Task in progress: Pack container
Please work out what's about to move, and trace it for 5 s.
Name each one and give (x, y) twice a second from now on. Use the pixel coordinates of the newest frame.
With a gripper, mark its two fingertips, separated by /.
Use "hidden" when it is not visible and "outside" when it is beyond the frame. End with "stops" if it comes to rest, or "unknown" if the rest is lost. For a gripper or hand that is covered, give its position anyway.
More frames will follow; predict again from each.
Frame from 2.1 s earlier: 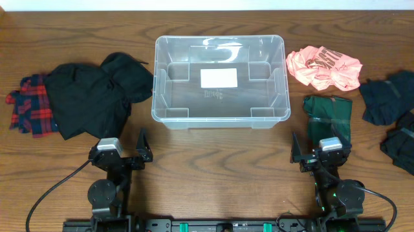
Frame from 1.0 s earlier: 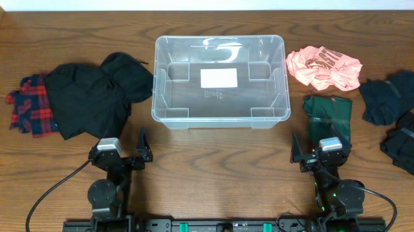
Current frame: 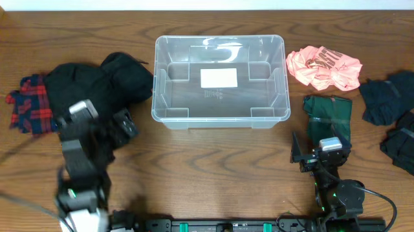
black garment: (98, 95) (98, 95) (98, 95) (98, 95) (99, 95) (99, 93) (100, 92) (93, 75) (99, 52) (136, 41) (191, 54)
robot's left gripper: (96, 126)/(125, 110) (79, 96)/(109, 77) (61, 115)/(81, 88) (40, 134)/(51, 105) (60, 138)/(70, 112) (71, 127)/(78, 108) (79, 113)/(79, 111) (72, 76)/(72, 75) (89, 44)/(89, 43) (109, 35)/(110, 35) (194, 45)/(194, 45)

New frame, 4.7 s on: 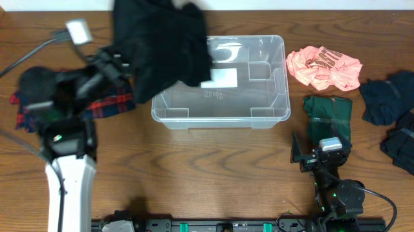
black garment: (162, 45) (210, 60) (232, 75) (239, 83) (233, 87) (225, 90) stops
robot's left gripper: (148, 37)/(148, 37) (206, 48)/(206, 48) (231, 55)/(231, 55) (221, 69)/(228, 64) (193, 76)/(209, 70) (175, 50)/(195, 50) (144, 69)/(170, 70) (65, 92)/(89, 72) (53, 138)/(58, 110) (64, 148)/(65, 121) (58, 140)/(59, 114)

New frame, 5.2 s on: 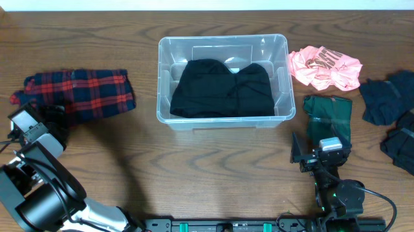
red and navy plaid shirt: (74, 97) (79, 92) (95, 71) (110, 50) (180, 53) (199, 54) (219, 54) (216, 66) (210, 74) stops
robot's left gripper: (53, 133)/(53, 109) (56, 113)/(56, 112) (43, 69)/(43, 68) (86, 37)/(87, 37) (162, 34)/(163, 34) (205, 29)/(205, 29) (220, 32)/(220, 31) (216, 38)/(227, 27) (206, 52)/(225, 49) (206, 63)/(225, 70) (207, 43)/(227, 53)

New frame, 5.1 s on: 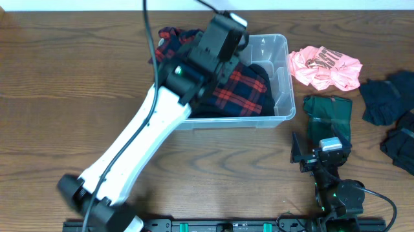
red and navy plaid shirt: (210, 74) (210, 74) (210, 74) (210, 74) (210, 73) (219, 66) (223, 70) stops
robot's left gripper: (207, 41)/(227, 52) (214, 64)/(229, 75) (217, 81)/(231, 92) (220, 90)/(229, 96) (227, 88)/(228, 88) (244, 61)/(244, 61) (231, 66)/(258, 68) (194, 40)/(222, 41) (188, 44)/(208, 44) (196, 56)/(208, 57) (194, 65)/(206, 65)

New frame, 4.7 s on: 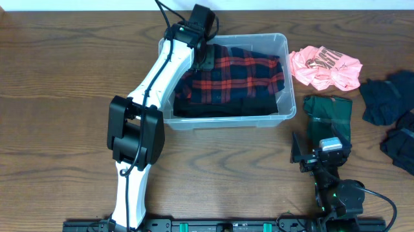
robot's left gripper: (194, 63)/(206, 63) (192, 63)/(206, 63) (128, 41)/(165, 36) (87, 58)/(124, 46) (84, 57)/(121, 48) (84, 61)/(122, 52) (84, 62)/(122, 53) (84, 62)/(122, 53) (84, 62)/(122, 53) (85, 63)/(122, 55) (57, 58)/(95, 47)
robot's right gripper: (294, 132)/(330, 126) (294, 132)/(330, 126) (294, 132)/(330, 126) (300, 127)/(339, 123) (307, 113)/(350, 106) (292, 78)/(329, 66) (292, 72)/(328, 64) (337, 68)/(371, 75) (341, 68)/(369, 79) (333, 63)/(359, 69) (328, 66)/(347, 68)

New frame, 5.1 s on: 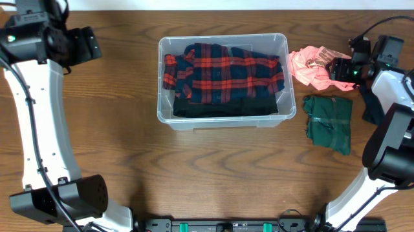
pink printed shirt: (324, 67) (323, 67) (323, 67) (331, 51) (291, 27) (219, 37) (191, 54) (193, 63) (197, 68) stops
robot's right gripper: (327, 67)/(346, 69) (327, 73)/(338, 75) (331, 73)/(331, 73) (358, 39)/(358, 39) (321, 12)/(321, 12) (223, 24)/(223, 24) (202, 43)/(202, 43) (192, 47)/(215, 39) (196, 43)/(204, 40) (191, 68)/(199, 64) (217, 40)/(247, 32)

